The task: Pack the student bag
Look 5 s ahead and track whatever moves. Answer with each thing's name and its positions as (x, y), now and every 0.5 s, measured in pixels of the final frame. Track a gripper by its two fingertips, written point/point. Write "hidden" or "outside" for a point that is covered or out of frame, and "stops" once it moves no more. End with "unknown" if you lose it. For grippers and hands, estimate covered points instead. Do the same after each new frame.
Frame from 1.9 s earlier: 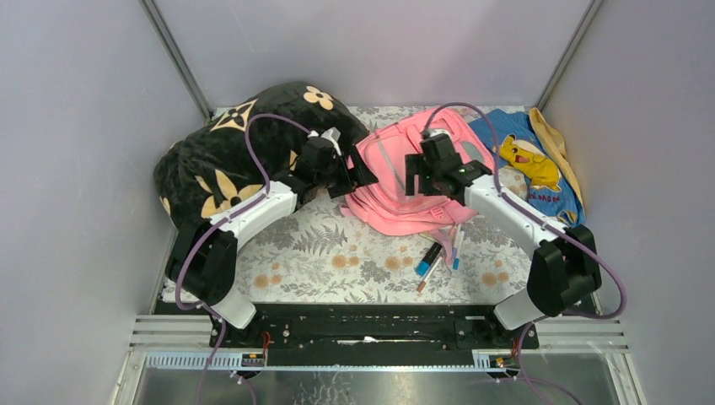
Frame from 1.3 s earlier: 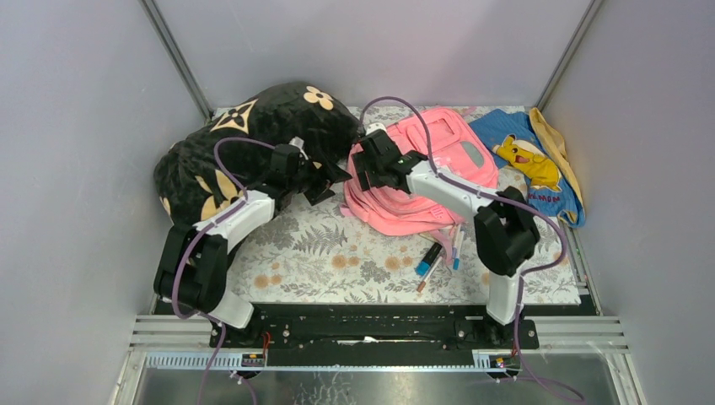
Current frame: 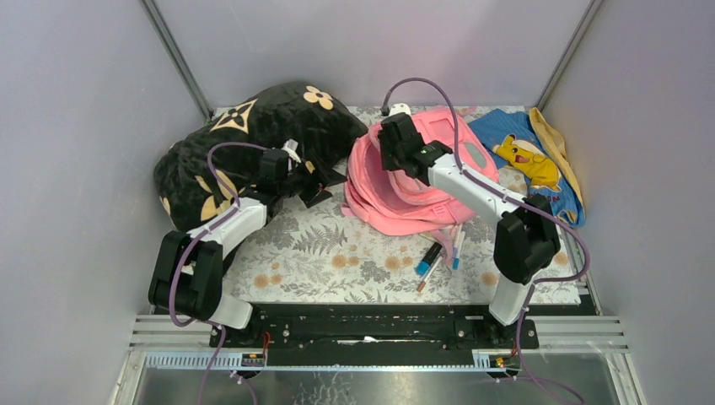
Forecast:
small navy notebook: hidden (514, 208) (514, 208) (515, 208) (502, 224) (492, 229) (488, 228) (498, 212) (415, 190) (389, 180) (363, 171)
robot's left gripper: (333, 193)/(347, 178) (346, 185)/(364, 176) (353, 193)/(373, 187) (354, 197)/(374, 192) (355, 199)/(374, 194) (360, 205)/(379, 201) (367, 213)/(386, 210) (370, 202)/(389, 198) (380, 200)/(393, 193) (379, 199)/(391, 192) (378, 187)/(378, 187)
robot's right gripper: (385, 159)/(393, 158) (479, 157)/(507, 171) (515, 197)/(537, 219) (514, 178)/(532, 194) (500, 199)/(518, 218) (488, 224)/(505, 244) (496, 224)/(496, 224) (510, 211)/(510, 211) (430, 186)/(430, 186) (401, 176)/(401, 176) (396, 173)/(401, 178)

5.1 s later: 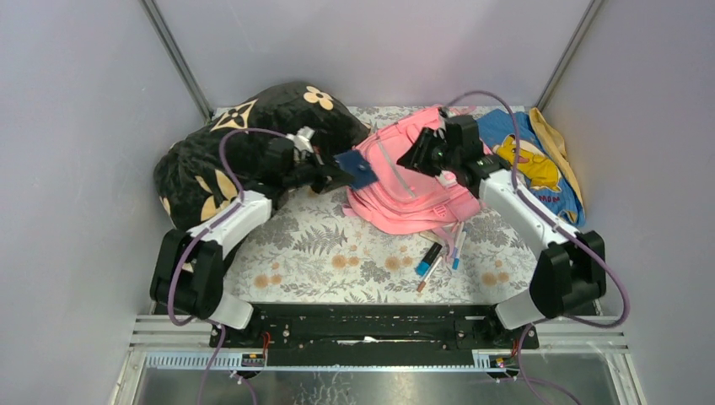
small navy notebook: (356, 169) (330, 177) (315, 181) (333, 182) (365, 180) (379, 170) (371, 159) hidden hidden hidden hidden
robot's left gripper: (355, 178)/(355, 178) (314, 184)/(314, 184) (316, 189)/(316, 189) (322, 187)/(322, 187) (370, 183)/(370, 183) (379, 179)/(379, 179) (376, 177)/(376, 177) (392, 185)/(412, 174) (357, 202)/(379, 195) (345, 202)/(370, 203) (384, 232)/(403, 238)
robot's right gripper: (398, 162)/(405, 165) (365, 182)/(374, 179) (371, 180)/(375, 179) (376, 168)/(376, 168) (392, 147)/(392, 147) (393, 153)/(393, 153) (392, 154)/(392, 154) (392, 154)/(392, 154) (391, 157)/(391, 157) (436, 175)/(465, 179) (440, 188)/(464, 193)

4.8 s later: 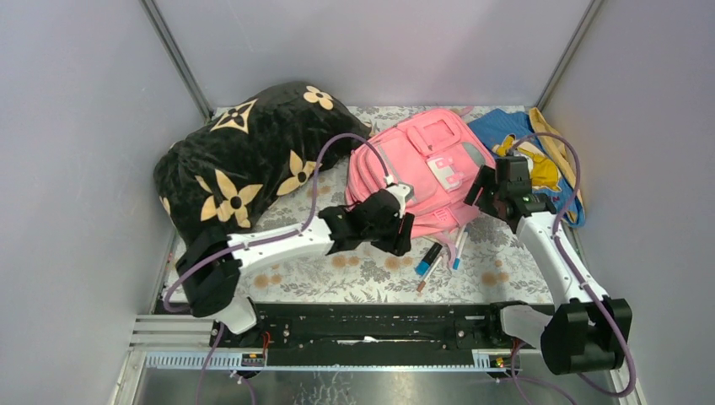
black and blue highlighter: (428, 258) (428, 258) (428, 258) (428, 258) (428, 258) (428, 259) (427, 262) hidden hidden (383, 189) (390, 182)
white marker with orange cap: (429, 274) (429, 274) (429, 274) (429, 274) (429, 274) (429, 274) (427, 274) (413, 270) stops
robot's left gripper: (393, 239)/(409, 246) (329, 199)/(349, 194) (327, 213)/(347, 208) (344, 226)/(363, 223) (365, 234)/(384, 237) (407, 257)/(424, 265) (417, 257)/(433, 265) (421, 256)/(425, 258) (408, 244)/(412, 246) (379, 197)/(383, 197) (397, 184)/(401, 182)
robot's right gripper: (467, 198)/(490, 208) (378, 174)/(402, 167) (383, 179)/(388, 177) (392, 169)/(392, 169) (399, 166)/(399, 166) stops

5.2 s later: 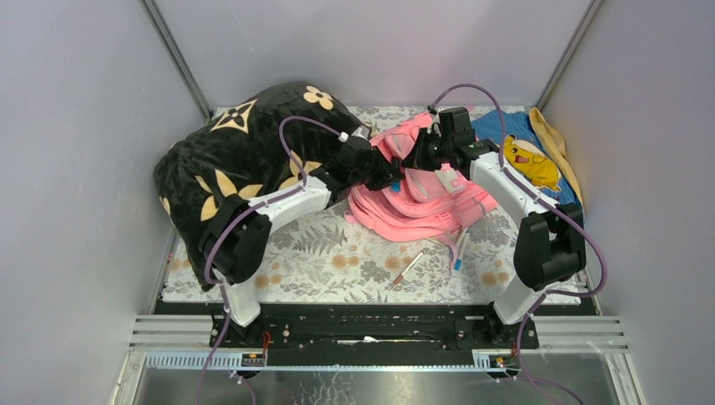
pink backpack: (421, 178) (422, 178) (422, 178) (421, 178) (422, 175) (426, 169) (429, 163) (432, 160) (432, 159) (432, 158) (438, 149)
robot's left gripper: (398, 177)/(402, 175) (392, 177)/(407, 166) (391, 175)/(401, 169) (380, 179)/(380, 179) (384, 196)/(391, 196) (404, 247)/(408, 249) (398, 219)/(403, 220) (380, 205)/(407, 209) (367, 206)/(390, 194) (384, 193)/(384, 193) (395, 161)/(395, 160)
robot's right gripper: (403, 165)/(403, 165) (403, 163)/(403, 163) (404, 162)/(404, 162) (404, 164)/(404, 164) (438, 176)/(456, 180) (473, 231)/(482, 234) (462, 217)/(469, 220) (454, 206)/(469, 214) (454, 200)/(469, 208) (454, 212)/(467, 219) (448, 214)/(457, 219)

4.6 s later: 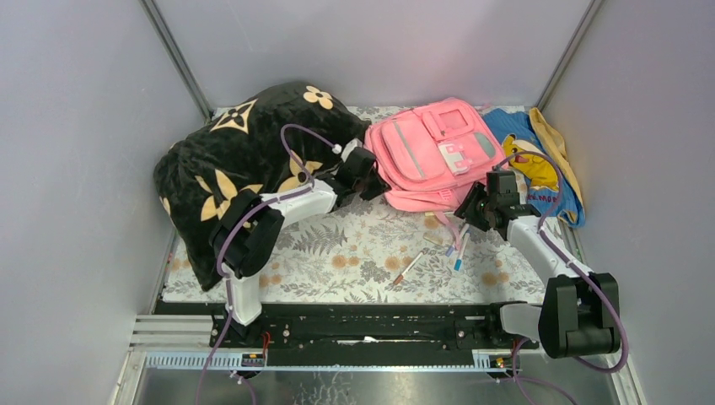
pink backpack: (435, 154) (439, 147) (441, 142) (440, 141) (440, 142) (441, 148) (441, 163) (443, 179) stops
white marker with yellow cap: (444, 214) (444, 214) (444, 214) (445, 215) (435, 229) (419, 248) stops
robot's left gripper: (386, 186)/(387, 186) (395, 160)/(396, 159) (393, 149)/(394, 149) (392, 151)/(393, 151) (392, 153)/(393, 152) (391, 162)/(392, 161) (389, 199)/(390, 198) (375, 209)/(391, 204) (381, 199)/(404, 200) (380, 204)/(403, 206) (379, 205)/(402, 206)
robot's right gripper: (455, 213)/(466, 219) (447, 213)/(457, 217) (453, 205)/(464, 211) (450, 205)/(457, 209) (433, 226)/(439, 228) (402, 244)/(407, 245) (430, 205)/(443, 209) (433, 191)/(447, 193) (470, 243)/(482, 250) (461, 250)/(472, 257) (462, 254)/(465, 255)

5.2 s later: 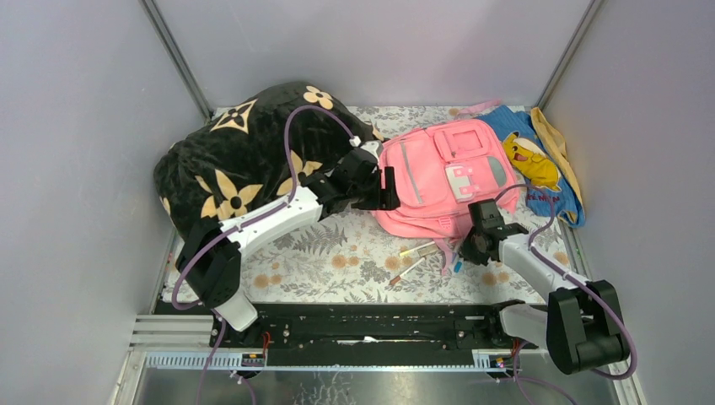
white marker with blue cap: (463, 255) (423, 247) (368, 237) (360, 241) (356, 243) (357, 242) (359, 242) (362, 238) (360, 231) (356, 229) (334, 248)
robot's left gripper: (375, 202)/(398, 203) (354, 185)/(376, 182) (324, 188)/(346, 181) (316, 218)/(339, 209) (346, 239)/(366, 232) (347, 242)/(366, 235) (353, 236)/(363, 232) (359, 231)/(359, 230) (351, 227)/(352, 227) (374, 185)/(374, 185) (342, 207)/(361, 199)
robot's right gripper: (462, 256)/(464, 257) (457, 245)/(459, 246) (365, 235)/(368, 235) (355, 236)/(365, 235) (399, 168)/(414, 168) (389, 176)/(402, 174) (397, 173)/(397, 173) (402, 165)/(402, 165) stops

